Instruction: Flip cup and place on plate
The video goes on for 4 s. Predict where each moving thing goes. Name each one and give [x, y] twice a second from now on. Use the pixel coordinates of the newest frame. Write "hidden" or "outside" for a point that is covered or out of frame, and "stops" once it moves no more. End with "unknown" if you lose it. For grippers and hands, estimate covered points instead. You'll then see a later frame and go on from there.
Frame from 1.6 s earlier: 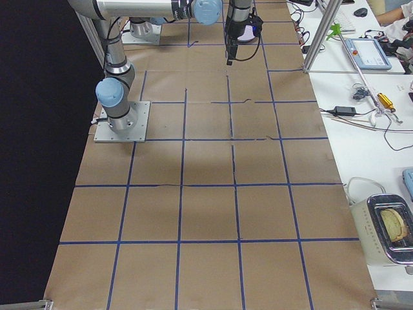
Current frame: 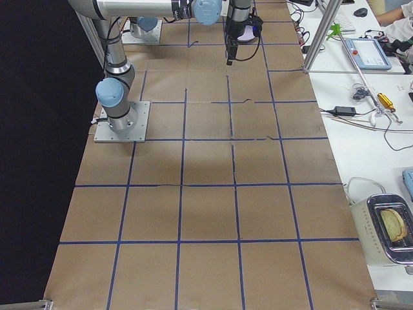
white cup: [225, 9] [240, 24] [246, 30] stops

